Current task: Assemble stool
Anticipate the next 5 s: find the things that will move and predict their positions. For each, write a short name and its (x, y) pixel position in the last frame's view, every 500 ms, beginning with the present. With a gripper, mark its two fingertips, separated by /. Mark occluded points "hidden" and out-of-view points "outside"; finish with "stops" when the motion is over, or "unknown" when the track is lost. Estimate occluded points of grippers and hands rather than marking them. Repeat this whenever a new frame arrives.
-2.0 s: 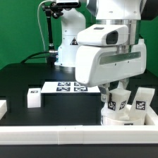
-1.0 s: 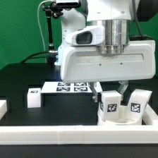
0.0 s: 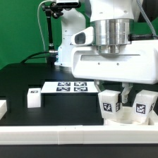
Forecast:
white stool leg: (111, 105) (110, 105) (109, 104) (108, 104) (108, 104) (107, 103) stops
white stool leg: (144, 107) (144, 106) (141, 108) (140, 109) (140, 109) (138, 109) stops
gripper: (107, 100)/(120, 102) (110, 99)/(119, 102) (112, 98)/(114, 103) (112, 97)/(113, 102) (87, 86)/(98, 91) (88, 86)/(99, 92) (50, 85)/(67, 89) (47, 89)/(71, 92) (39, 93)/(67, 93) (17, 92)/(44, 91) (7, 92)/(34, 91)

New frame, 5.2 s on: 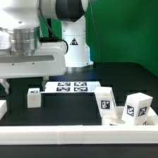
white stool leg: (34, 98) (34, 98) (34, 98) (34, 98) (34, 97) (37, 95) (50, 82) (73, 73) (79, 74) (98, 69) (109, 74)
gripper: (11, 93)/(38, 91) (18, 91)/(42, 91) (22, 90)/(46, 90) (23, 96)/(46, 96) (23, 100)/(46, 99) (27, 100)/(39, 99) (41, 85)/(53, 86) (66, 73)/(79, 76) (70, 75)/(84, 77) (93, 67)/(107, 69) (107, 71)/(121, 71)

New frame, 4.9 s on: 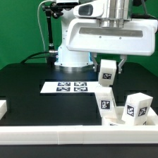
white stool leg: (107, 74) (116, 77) (125, 80) (134, 83) (134, 88) (134, 91) (132, 92) (131, 93) (130, 94) stops
gripper: (101, 71)/(115, 72) (124, 71)/(139, 70) (128, 77)/(144, 77) (127, 81)/(143, 81) (128, 86)/(143, 86) (128, 88)/(143, 88) (125, 91)/(140, 91) (125, 91)/(140, 91) (124, 91)/(141, 91) (118, 91)/(146, 91) (119, 79)/(147, 79)

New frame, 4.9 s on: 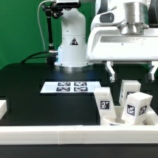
white stool leg: (105, 103) (105, 103) (105, 103) (105, 103) (105, 103) (105, 103) (105, 101) (107, 99) (109, 96) (110, 96) (111, 95)
white stool leg: (137, 109) (137, 109) (137, 109) (137, 109) (137, 109) (136, 108) (134, 108) (131, 107) (127, 106) (124, 106) (123, 105)
white stool leg: (130, 94) (130, 94) (130, 94) (130, 94) (131, 94) (131, 94) (130, 94) (132, 94) (134, 94) stops
gripper: (119, 81)/(147, 81) (119, 80)/(147, 80) (118, 83)/(146, 83) (117, 84)/(144, 85) (123, 85)/(140, 85) (124, 85)/(138, 85) (124, 85)/(139, 86) (129, 84)/(143, 86) (134, 84)/(144, 87) (138, 85)/(143, 88) (140, 85)/(141, 88)

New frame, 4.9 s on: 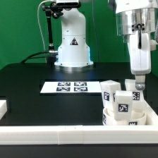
white stool leg: (123, 106) (121, 105) (120, 105) (120, 105) (120, 105) (120, 105) (120, 105) (120, 105) (120, 105) (120, 105) (119, 104)
gripper: (140, 85)/(141, 88) (142, 85)/(141, 88) (143, 83)/(141, 89) (141, 77)/(148, 80) (137, 77)/(155, 80) (133, 75)/outside (129, 77)/outside (128, 79)/(155, 76) (129, 82)/(150, 78) (134, 84)/(145, 80) (132, 89)/(143, 85)

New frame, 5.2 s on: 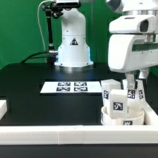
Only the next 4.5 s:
white stool leg: (111, 94) (110, 94) (111, 94) (110, 94) (111, 94) (116, 94) (118, 94) (121, 94) stops
white stool leg: (119, 104) (114, 104) (113, 104) (113, 104) (114, 104) (114, 103) (114, 103) (110, 101) (109, 100) (109, 100)
white stool leg: (134, 94) (133, 94) (134, 95) (136, 96) (137, 96) (139, 97) (141, 97) (140, 97) (141, 98) (141, 98)
gripper: (133, 88)/(142, 85) (133, 88)/(141, 86) (129, 89)/(144, 88) (129, 88)/(144, 89) (130, 88)/(145, 90) (133, 89)/(143, 91) (136, 89)/(141, 91) (138, 89)/(137, 92) (139, 86)/(138, 92) (137, 84)/(147, 89)

